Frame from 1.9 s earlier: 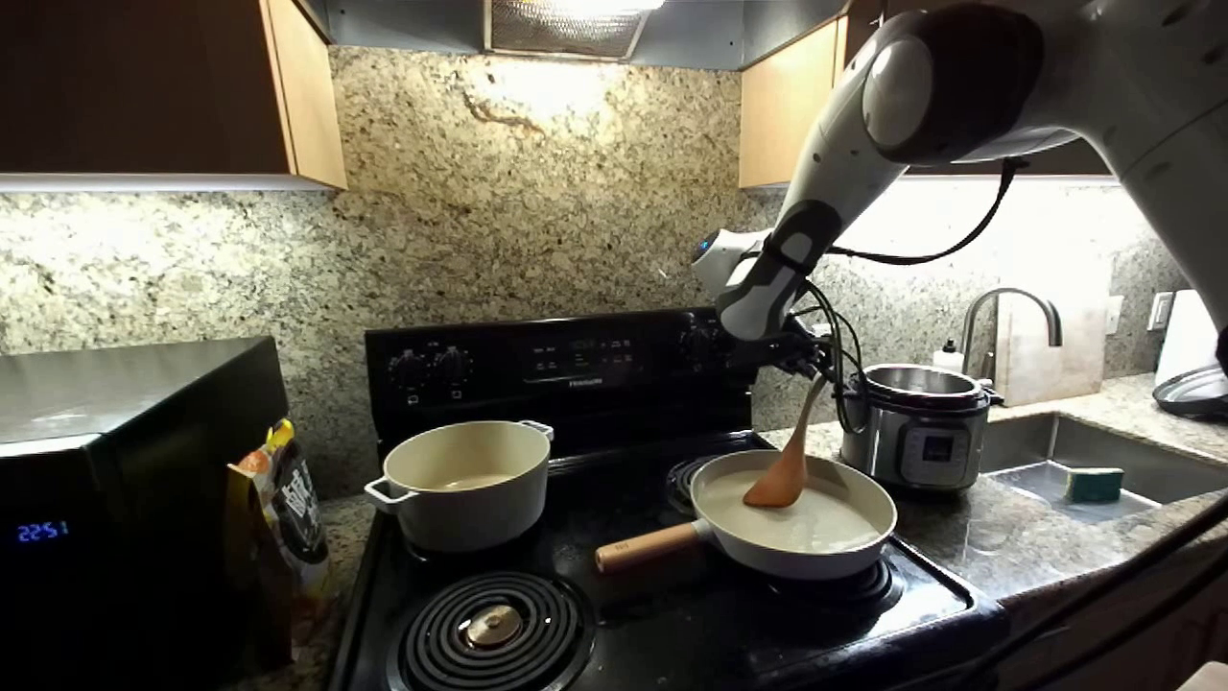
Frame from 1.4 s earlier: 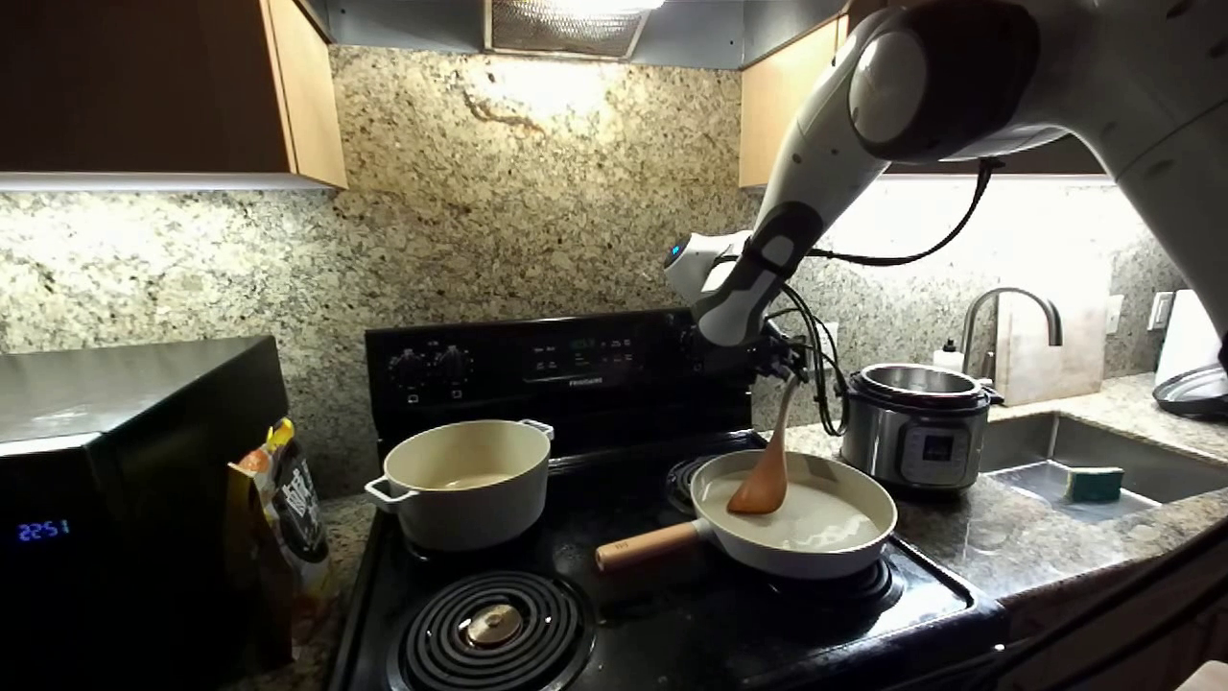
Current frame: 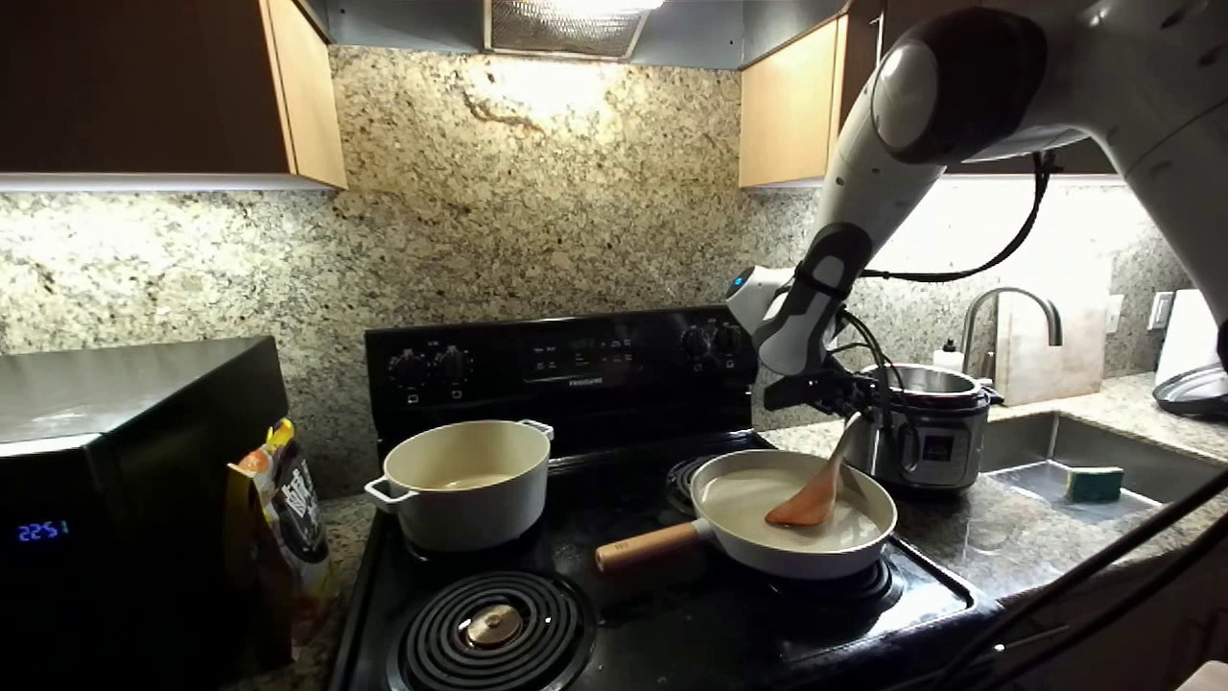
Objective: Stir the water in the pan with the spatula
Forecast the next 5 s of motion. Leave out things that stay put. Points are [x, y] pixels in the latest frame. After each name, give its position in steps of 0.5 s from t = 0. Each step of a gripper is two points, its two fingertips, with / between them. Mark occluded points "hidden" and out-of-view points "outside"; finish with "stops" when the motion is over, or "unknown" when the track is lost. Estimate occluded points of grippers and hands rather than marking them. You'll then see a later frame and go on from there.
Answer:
wooden spatula: [816, 486] [829, 478] [827, 475] [810, 470] [791, 476] [791, 476] [794, 479] [794, 485] stops
gripper: [870, 419]/[858, 421] [891, 419]/[878, 421] [888, 407]/[876, 409] [867, 394]/[855, 396] [836, 398]/[824, 401] [825, 396]/[813, 399] [819, 399]/[806, 402] [816, 405]/[803, 408] [809, 408]/[796, 411] [796, 407]/[783, 410] [797, 407]/[784, 410]

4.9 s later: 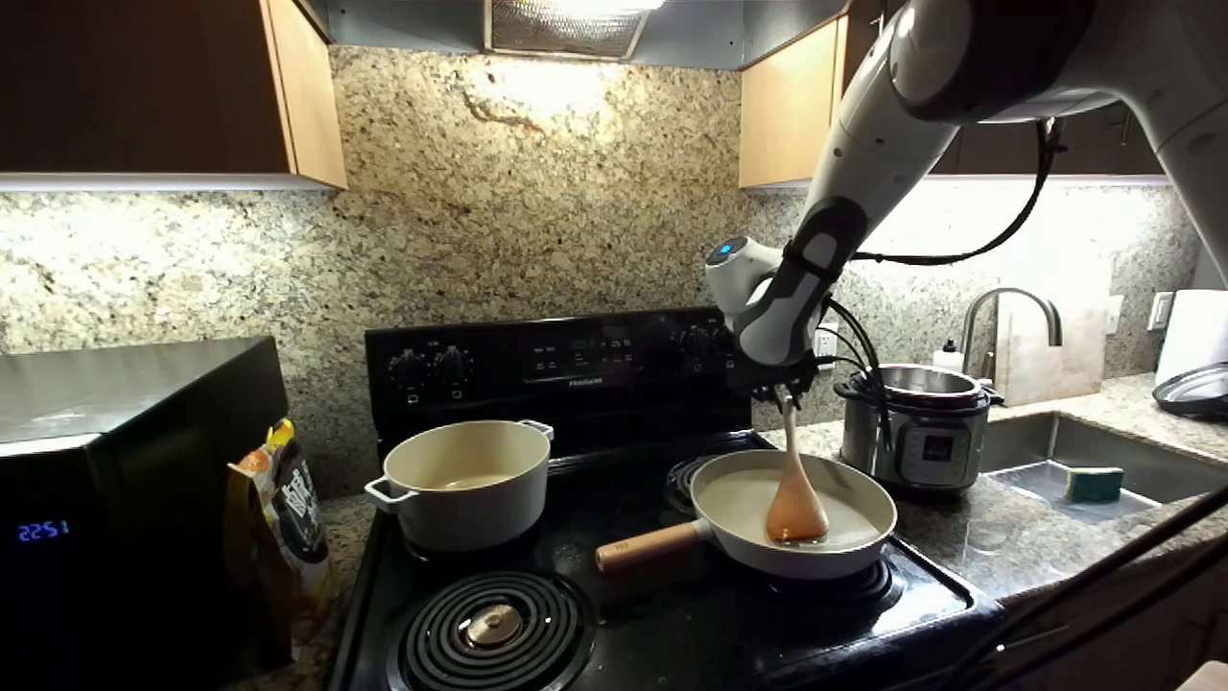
wooden spatula: [794, 491] [785, 495] [772, 497] [763, 497] stops
gripper: [797, 407]/[784, 410] [797, 408]/[784, 411] [783, 414]/[770, 416] [778, 421]/[765, 423] [777, 429]/[764, 431] [776, 431]/[763, 433] [780, 433]/[761, 434] [792, 433]/[752, 435] [800, 428]/[754, 433] [803, 419]/[757, 425] [794, 401]/[748, 410]

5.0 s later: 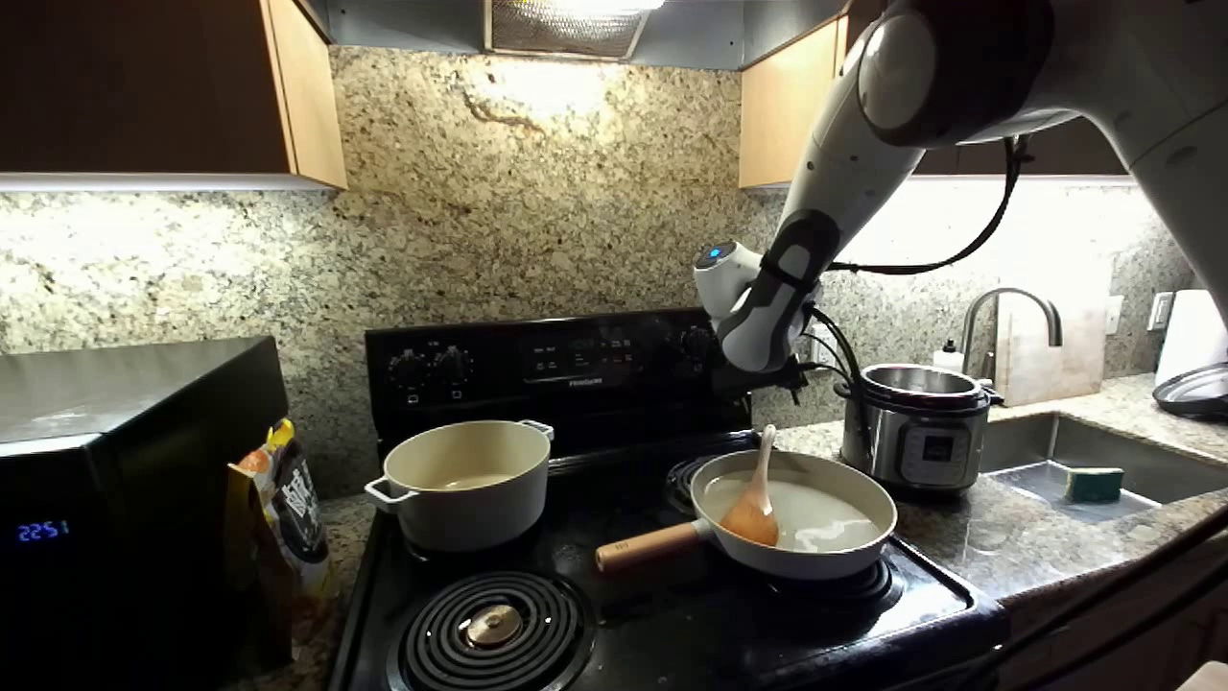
wooden spatula: [754, 501] [756, 501] [759, 502] [762, 503] [765, 503] [768, 503] [771, 504] [774, 505] stops
gripper: [794, 401]/[748, 410] [804, 394]/[758, 410] [828, 393]/[782, 417] [846, 399]/[802, 430] [863, 410]/[819, 445] [870, 412]/[825, 446] [869, 413]/[824, 447] [860, 411]/[816, 446] [847, 405]/[805, 442] [867, 407]/[833, 450] [894, 393]/[862, 440]

